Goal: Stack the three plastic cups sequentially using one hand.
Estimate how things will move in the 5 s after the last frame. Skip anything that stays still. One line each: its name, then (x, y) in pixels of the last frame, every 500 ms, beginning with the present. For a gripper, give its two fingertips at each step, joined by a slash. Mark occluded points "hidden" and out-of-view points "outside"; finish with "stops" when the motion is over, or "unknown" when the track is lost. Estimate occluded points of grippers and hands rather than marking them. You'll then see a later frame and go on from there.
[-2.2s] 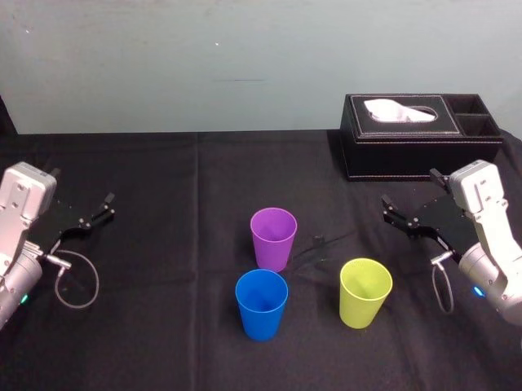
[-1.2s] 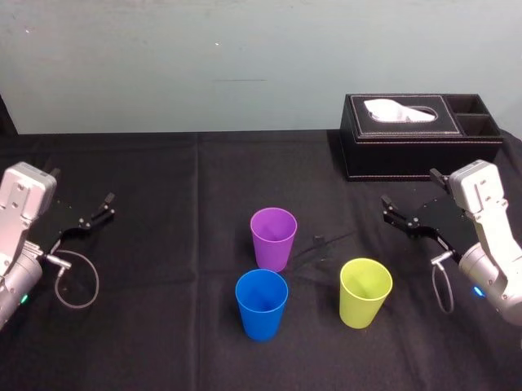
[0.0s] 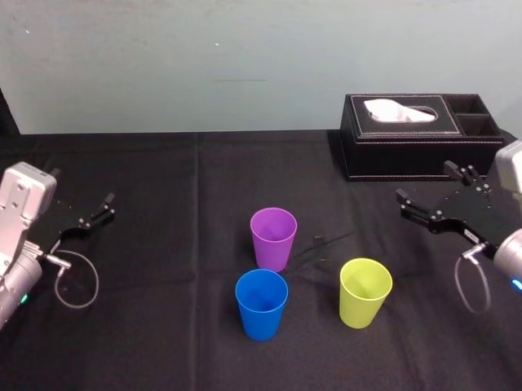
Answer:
robot's right gripper: (397, 188)/(442, 163) (423, 218)/(462, 183) (425, 275)/(454, 232) (417, 313)/(440, 265) (404, 320)/(429, 277) (389, 325)/(415, 285) (377, 324)/(402, 283) (367, 318)/(392, 278) (358, 316)/(384, 276) (351, 309)/(377, 270) (346, 307)/(372, 269)

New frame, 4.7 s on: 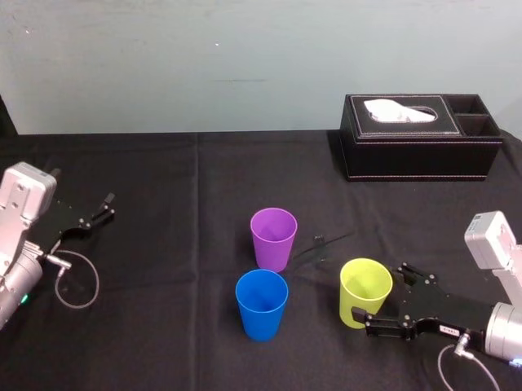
lime green plastic cup: (364, 292) (363, 292) (363, 292) (362, 293) (363, 293) (376, 261) (350, 216) (312, 196) (293, 192) (287, 197) (284, 202)
robot's right gripper: (349, 308)/(375, 269) (346, 308)/(372, 269) (349, 302)/(369, 273) (349, 301)/(368, 274) (350, 303)/(369, 274) (362, 272)/(383, 243) (335, 223)/(358, 196) (296, 203)/(319, 176) (278, 199)/(301, 173) (271, 202)/(294, 177) (266, 207)/(289, 182)

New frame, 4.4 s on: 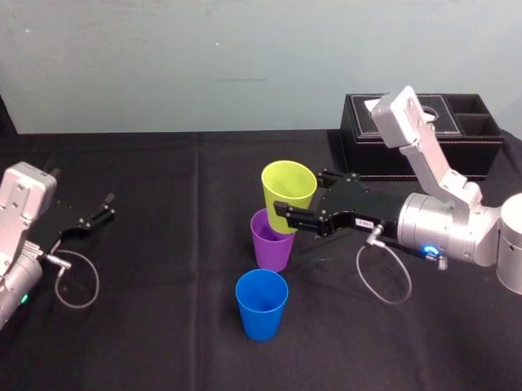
lime green plastic cup: (288, 195) (285, 201) (281, 206) (278, 211) (277, 212) (277, 212) (275, 222) (273, 232) stops
robot's right gripper: (273, 202)/(296, 177) (267, 205)/(290, 180) (265, 213)/(287, 188) (264, 217)/(286, 193) (262, 218)/(284, 193) (262, 218)/(285, 194) (262, 218)/(285, 194) (259, 223)/(290, 190) (259, 223)/(290, 190) (283, 217)/(315, 181) (322, 254)/(349, 213)

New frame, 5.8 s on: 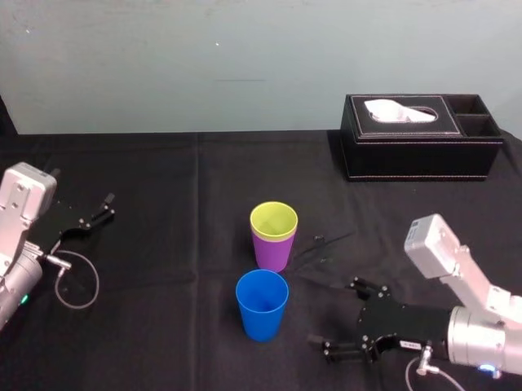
robot's right gripper: (305, 336)/(327, 289) (290, 341)/(312, 294) (276, 341)/(298, 294) (263, 339)/(286, 294) (253, 335)/(276, 290) (243, 331)/(268, 287) (244, 327)/(269, 284) (242, 323)/(267, 280) (241, 321)/(267, 279) (242, 320)/(266, 280) (244, 315)/(263, 284)

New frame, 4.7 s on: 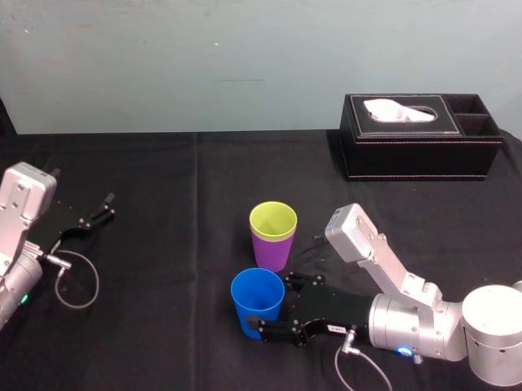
blue plastic cup: (257, 301) (257, 302) (259, 301) (267, 260) (276, 218) (281, 192) (280, 189) (278, 194) (275, 201) (275, 207) (275, 217)
robot's right gripper: (243, 317)/(264, 283) (244, 315)/(263, 284) (245, 314)/(264, 283) (255, 286)/(275, 254) (269, 227)/(291, 196) (264, 203)/(287, 176) (266, 197)/(289, 172) (263, 202)/(286, 177) (260, 209)/(283, 185) (261, 216)/(284, 192) (261, 218)/(285, 193)

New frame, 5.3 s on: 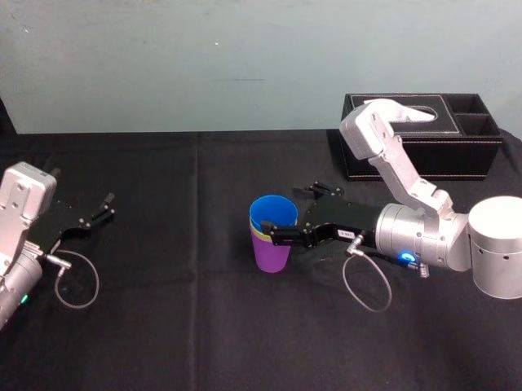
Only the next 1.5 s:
robot's right gripper: (258, 222)/(289, 190) (258, 222)/(289, 189) (274, 210)/(307, 177) (331, 193)/(368, 164)

